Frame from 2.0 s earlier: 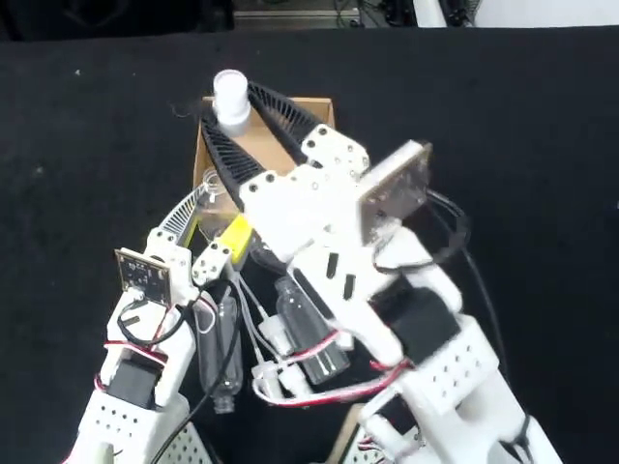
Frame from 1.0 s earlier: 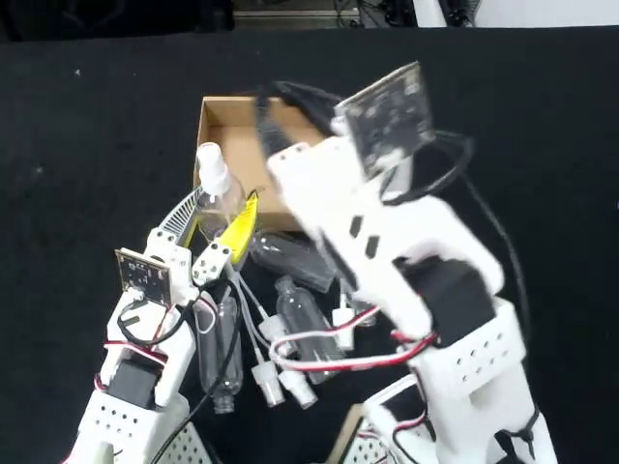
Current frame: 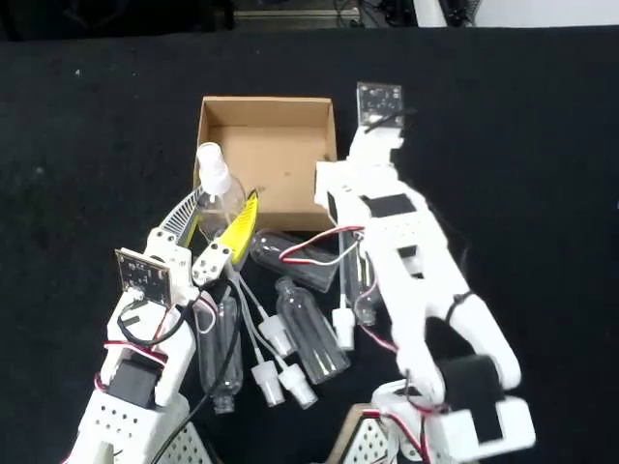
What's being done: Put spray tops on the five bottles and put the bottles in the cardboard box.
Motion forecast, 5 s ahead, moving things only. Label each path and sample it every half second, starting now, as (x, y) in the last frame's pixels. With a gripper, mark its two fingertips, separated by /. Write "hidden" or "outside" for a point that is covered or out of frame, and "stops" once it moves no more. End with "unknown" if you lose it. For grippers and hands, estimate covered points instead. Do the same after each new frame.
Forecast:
white spray top: (214, 172) (214, 172) (214, 172) (214, 172) (214, 172) (214, 172) (211, 171) (200, 167) (171, 154) (180, 133) (205, 125)
clear plastic bottle: (221, 213) (221, 213) (221, 213) (221, 213) (221, 213) (221, 213) (219, 212) (209, 209) (188, 194) (195, 173) (213, 168)
cardboard box: (266, 163) (266, 163) (265, 180) (263, 197) (266, 204) (269, 211) (272, 217) stops
clear plastic bottle: (289, 259) (289, 259) (290, 273) (291, 286) (292, 293) (293, 299) (294, 304) stops
clear plastic bottle: (311, 332) (311, 332) (316, 343) (320, 355) (323, 359) (325, 362) stops
clear plastic bottle: (363, 272) (363, 273) (365, 275) (367, 277) (371, 278) (376, 280) stops
white spray top: (272, 328) (272, 328) (266, 333) (260, 337) (258, 339) (255, 341) stops
white spray top: (265, 374) (265, 374) (263, 377) (261, 379) (263, 385) (264, 392) (265, 397) stops
white spray top: (292, 378) (292, 378) (290, 379) (288, 381) (289, 384) (290, 388) stops
white spray top: (343, 319) (343, 319) (348, 325) (353, 331) stops
left gripper: (205, 186)/(255, 192) (205, 186)/(255, 192) (205, 186)/(255, 192) (205, 186)/(255, 192) (205, 186)/(255, 192) (205, 186)/(255, 192) (202, 185)/(253, 191) (188, 181)/(243, 186) (160, 168)/(217, 165) (170, 148)/(220, 145) (192, 143)/(239, 144)
right gripper: (334, 179)/(363, 176) (323, 186)/(340, 182) (324, 200)/(339, 195) (324, 215)/(337, 209) (329, 215)/(346, 207) (334, 216)/(356, 206) (346, 221)/(371, 211) (387, 244)/(407, 242) (411, 257)/(429, 260) stops

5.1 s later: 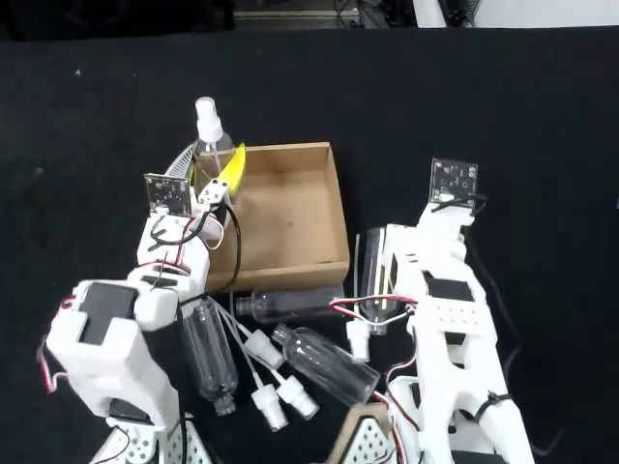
white spray top: (210, 125) (212, 130) (241, 130) (210, 128) (204, 129) (211, 132) stops
clear plastic bottle: (217, 167) (219, 171) (231, 170) (216, 174) (215, 178) (221, 187) (224, 188) (227, 191) (224, 191) (221, 191) (219, 191)
left gripper: (196, 142)/(243, 144) (199, 147)/(244, 150) (201, 144)/(262, 153) (186, 143)/(248, 149) (186, 143)/(249, 149) (189, 154)/(250, 156) (192, 162)/(251, 165) (192, 157)/(248, 150) (195, 164)/(247, 158) (199, 170)/(245, 165) (200, 171)/(242, 167)

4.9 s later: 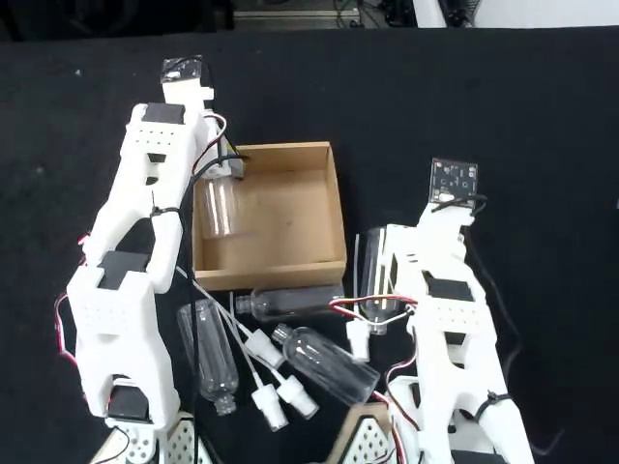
white spray top: (213, 131) (213, 130) (216, 129) (220, 128) hidden hidden hidden (239, 128) (235, 127) (224, 119) (207, 116)
clear plastic bottle: (220, 191) (217, 190) (216, 189) (215, 188) (215, 188) (225, 188) (225, 188) (221, 189) (217, 192) (217, 181) (210, 166)
cardboard box: (269, 216) (267, 216) (264, 217) (261, 218) (261, 218) (261, 218) (261, 218) (261, 218) (261, 218) (261, 218) (254, 217)
left gripper: (200, 171)/(243, 167) (198, 171)/(239, 167) (199, 170)/(242, 169) (200, 168)/(245, 170) (197, 160)/(248, 162) (207, 160)/(256, 164) (207, 174)/(255, 179) (208, 169)/(249, 174) (204, 170)/(246, 173) (200, 161)/(247, 163) (191, 147)/(235, 146)

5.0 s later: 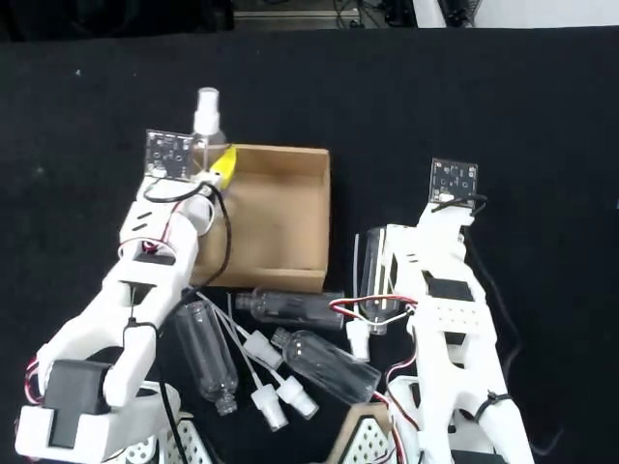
white spray top: (207, 116) (201, 126) (194, 121) (196, 129) (197, 133) stops
left gripper: (191, 147)/(235, 146) (186, 156)/(230, 156) (179, 147)/(225, 145) (182, 151)/(227, 152) (183, 153)/(231, 156) (185, 151)/(246, 159) (178, 153)/(239, 158) (147, 186)/(207, 187) (98, 228)/(138, 225) (84, 246)/(112, 241) (81, 257)/(100, 250)
right gripper: (406, 259)/(425, 262) (406, 259)/(425, 262) (406, 259)/(425, 262) (406, 259)/(425, 262) (406, 259)/(425, 262) (406, 259)/(425, 262) (407, 259)/(425, 262) (410, 259)/(428, 262) (382, 230)/(401, 229) (302, 217)/(326, 214) (210, 210)/(241, 206)

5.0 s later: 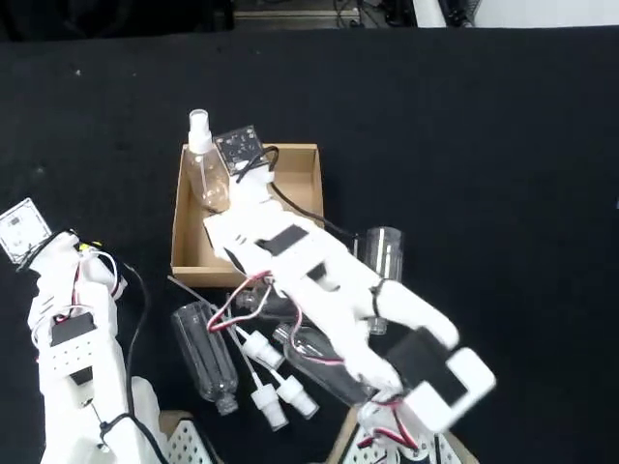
cardboard box: (249, 216) (249, 216) (249, 216) (249, 216) (249, 216) (249, 216) (249, 216) (258, 216) stops
left gripper: (81, 257)/(100, 250) (81, 257)/(100, 250) (81, 257)/(100, 250) (81, 257)/(100, 250) (81, 257)/(100, 250) (82, 258)/(100, 252) (83, 259)/(100, 253) (83, 259)/(100, 254) (83, 259)/(100, 254) (83, 259)/(100, 254) (93, 261)/(120, 256)
right gripper: (210, 210)/(241, 206) (202, 205)/(235, 201) (199, 198)/(235, 198) (204, 196)/(241, 196) (226, 198)/(262, 195) (290, 209)/(319, 207) (314, 218)/(336, 216) (323, 218)/(339, 216) (331, 218)/(345, 217) (329, 224)/(343, 223) (334, 227)/(351, 226)

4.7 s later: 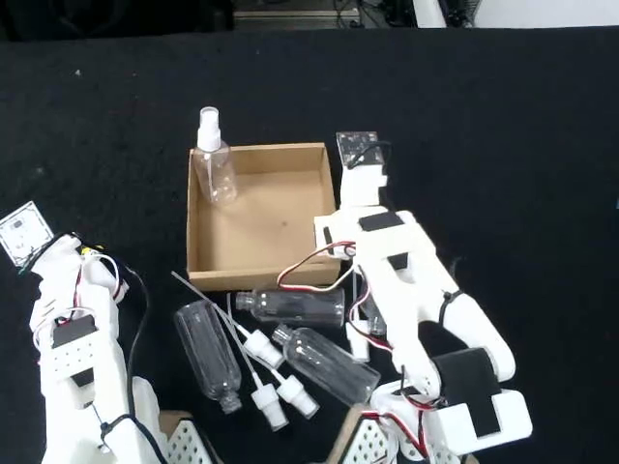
clear plastic bottle: (210, 355) (210, 355) (210, 355) (206, 357) (181, 365) (172, 363) (171, 362) (173, 359) (156, 348) (127, 334) (66, 364)
left gripper: (83, 259)/(100, 254) (100, 262)/(133, 257) (124, 275)/(171, 274) (162, 316)/(212, 326) (129, 326)/(184, 325) (119, 326)/(151, 359) (139, 331)/(158, 380) (154, 337)/(170, 384) (134, 340)/(155, 382) (97, 343)/(127, 377) (46, 372)/(85, 383)
right gripper: (328, 227)/(341, 226) (338, 227)/(358, 225) (352, 229)/(376, 227) (375, 236)/(396, 236) stops

